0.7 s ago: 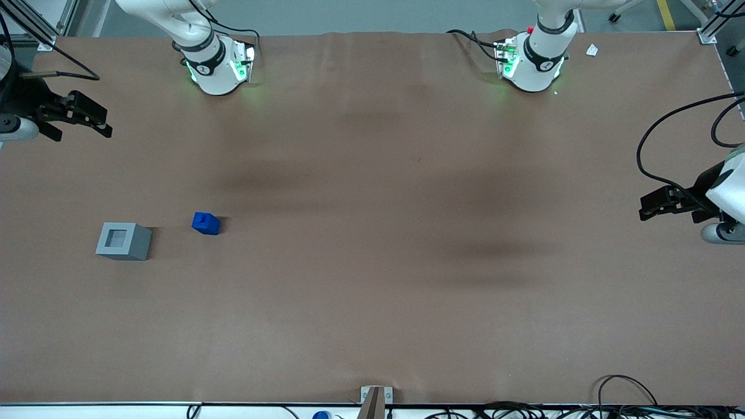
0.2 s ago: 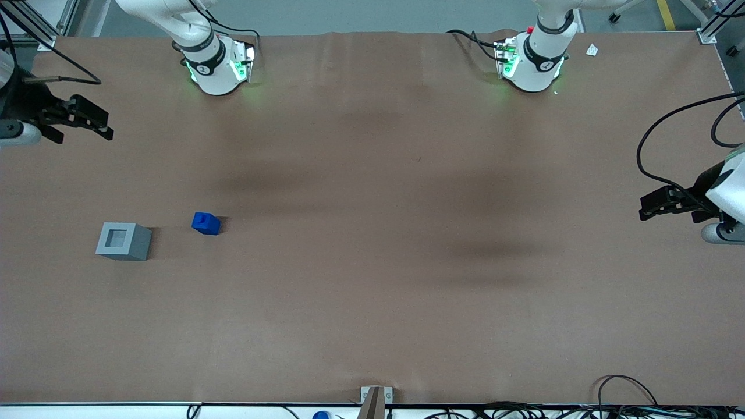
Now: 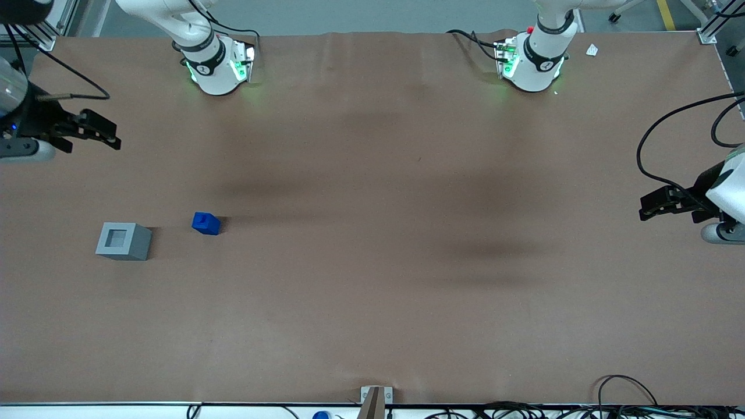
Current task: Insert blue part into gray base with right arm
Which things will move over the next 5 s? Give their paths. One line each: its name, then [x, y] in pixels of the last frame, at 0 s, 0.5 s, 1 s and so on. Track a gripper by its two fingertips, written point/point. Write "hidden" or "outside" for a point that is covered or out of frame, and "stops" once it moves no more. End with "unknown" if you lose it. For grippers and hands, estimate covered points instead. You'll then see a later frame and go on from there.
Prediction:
blue part: [206, 223] [206, 223] [206, 223] [206, 223] [206, 223] [206, 223] [205, 224] [195, 225] [136, 228] [110, 235] [100, 238]
gripper: [75, 149]/[119, 146] [107, 190]/[147, 188] [135, 209]/[171, 207] [160, 213]/[191, 212] [178, 223]/[206, 222] [189, 219]/[215, 220] [194, 220]/[213, 221] [189, 220]/[205, 222] [121, 223]/[138, 225] [86, 234]/[103, 235] [84, 235]/[101, 235]

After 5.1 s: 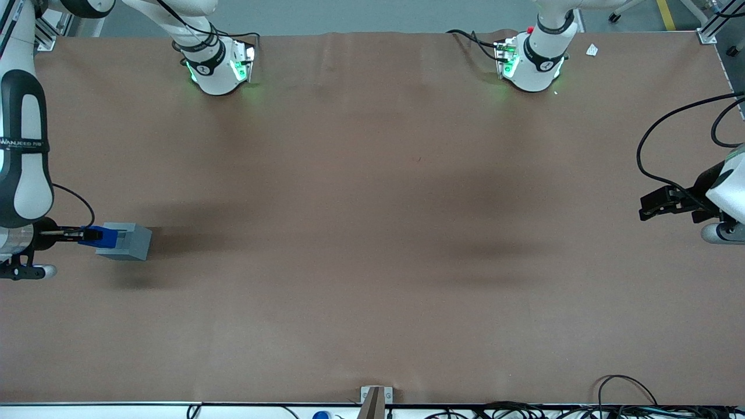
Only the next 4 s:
gripper: [84, 234]/[101, 235] [88, 232]/[105, 232] [90, 231]/[107, 231] [93, 233]/[109, 233] [95, 234]/[111, 234] [94, 235]/[113, 236] [81, 235]/[113, 235] [61, 210]/[98, 211] [81, 176]/[122, 177]

